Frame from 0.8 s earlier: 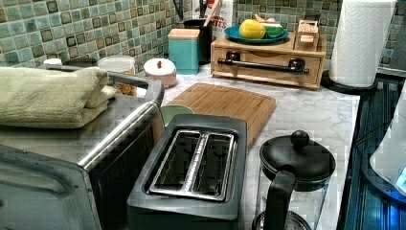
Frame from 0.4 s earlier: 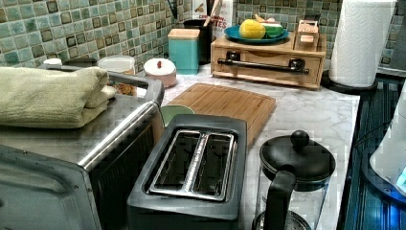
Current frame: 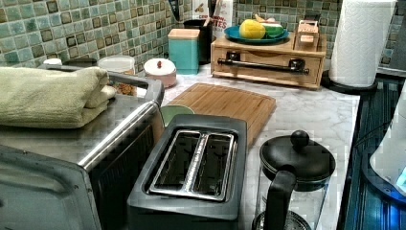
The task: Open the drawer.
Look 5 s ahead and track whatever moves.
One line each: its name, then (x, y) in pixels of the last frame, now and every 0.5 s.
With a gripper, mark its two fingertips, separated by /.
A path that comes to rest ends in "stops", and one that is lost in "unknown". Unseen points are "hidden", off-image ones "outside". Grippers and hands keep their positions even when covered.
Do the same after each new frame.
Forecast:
robot gripper: (178, 20)/(187, 8) (189, 30)/(197, 17) (205, 39)/(212, 26) (225, 48)/(230, 34) (232, 54)/(237, 40) (238, 61)/(244, 46) (242, 65)/(247, 50) (244, 68)/(249, 54) (244, 74)/(249, 58) (244, 80)/(249, 63) (244, 85)/(249, 68)

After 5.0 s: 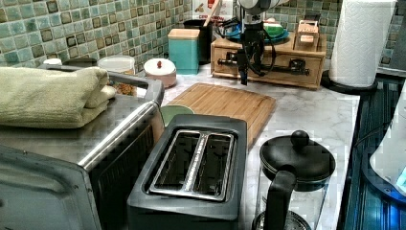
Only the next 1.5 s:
wooden drawer with black handle: (268, 60) (264, 65) (261, 71) (258, 76)
robot gripper: (244, 85)/(249, 68) (238, 92)/(244, 75) (231, 100)/(238, 81) (224, 107)/(233, 88)

